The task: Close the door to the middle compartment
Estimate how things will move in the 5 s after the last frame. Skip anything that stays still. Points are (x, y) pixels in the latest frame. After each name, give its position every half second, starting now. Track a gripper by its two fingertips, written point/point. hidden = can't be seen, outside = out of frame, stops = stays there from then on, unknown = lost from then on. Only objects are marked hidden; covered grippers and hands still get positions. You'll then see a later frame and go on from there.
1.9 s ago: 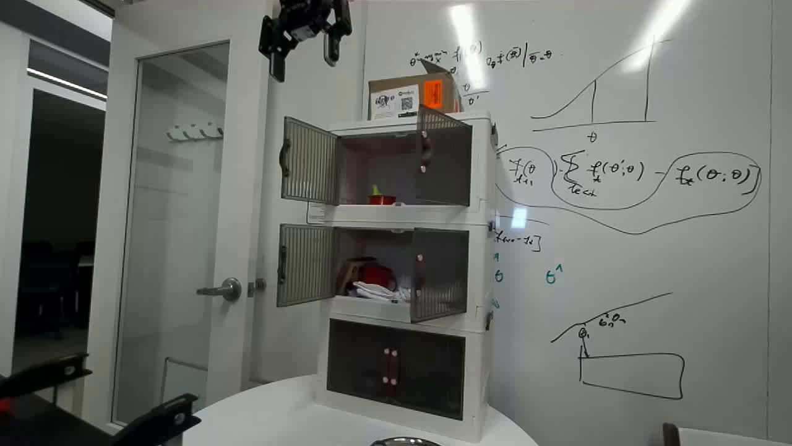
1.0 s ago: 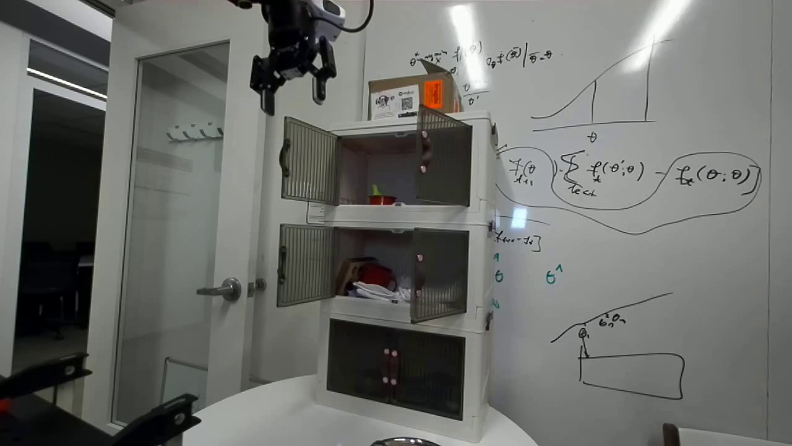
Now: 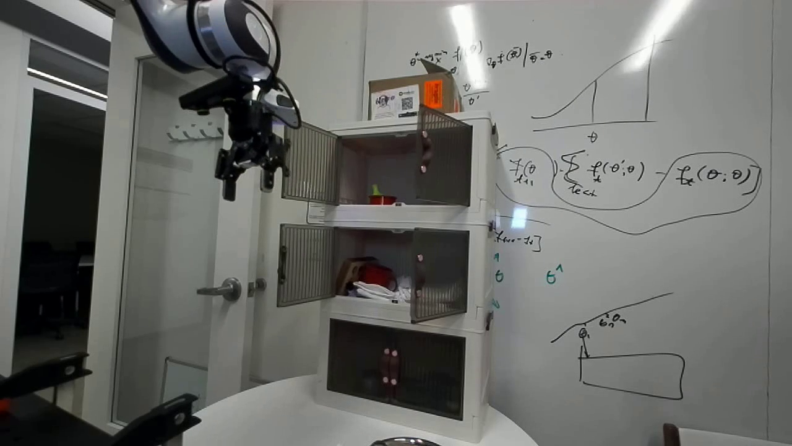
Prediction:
gripper: (267, 193)/(233, 202) (250, 224)/(213, 224) (258, 218)/(220, 220) (262, 231)/(235, 230) (260, 247)/(241, 237) (290, 205)/(273, 196) (258, 210)/(243, 201) (259, 235)/(243, 228) (270, 269)/(253, 262) (289, 265)/(273, 259) (320, 260)/(308, 260)

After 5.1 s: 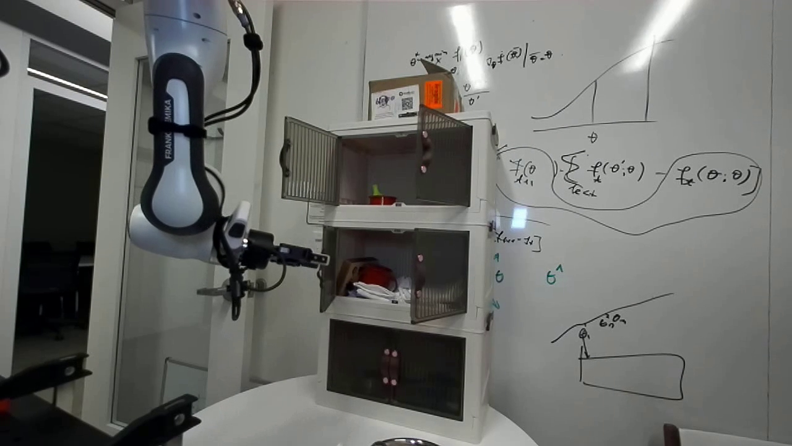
ribbed translucent gray cabinet door: (328, 268) (337, 269) (335, 269) (332, 269) (329, 269) (330, 269) (337, 269) (354, 265) (356, 265) (360, 264) (364, 264)
gripper: (327, 261)/(317, 263) (328, 282)/(319, 282) (313, 278)/(302, 269) (305, 264)/(294, 249) (310, 270)/(302, 253) (326, 283)/(317, 269) (346, 275)/(334, 266) (367, 264)/(354, 258) (367, 257)/(351, 251) (374, 255)/(355, 248) (379, 258)/(358, 252)

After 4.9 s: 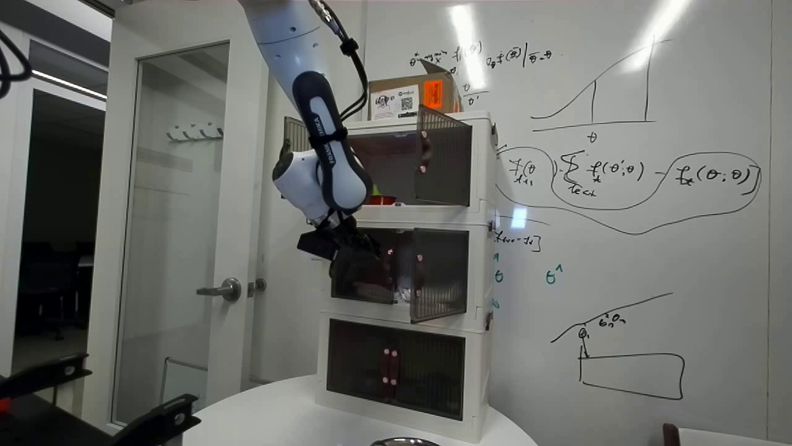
gripper: (379, 258)/(358, 251) (373, 261)/(351, 254) (361, 272)/(338, 264) (356, 279)/(333, 271) (361, 275)/(339, 267) (360, 283)/(339, 274) (361, 284)/(340, 275) (369, 279)/(348, 273) (371, 269)/(350, 265) (369, 272)/(347, 269) (354, 276)/(331, 269)

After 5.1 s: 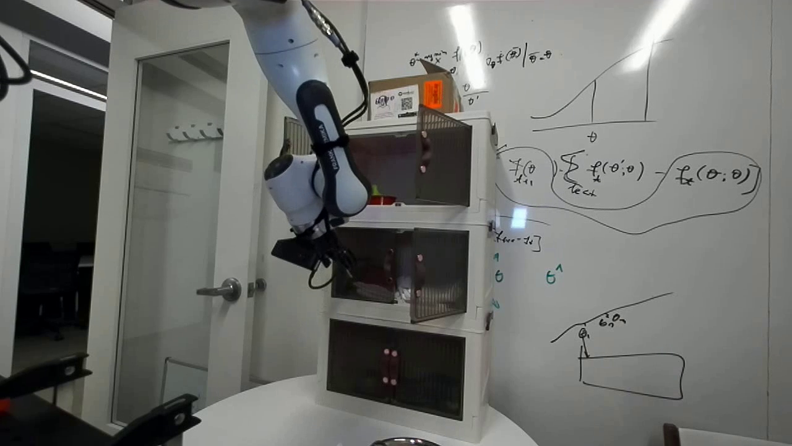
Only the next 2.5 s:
gripper: (353, 275)/(329, 267) (351, 277)/(319, 272) (355, 244)/(317, 247) (368, 194)/(332, 205) (400, 165)/(365, 178) (404, 162)/(369, 177)

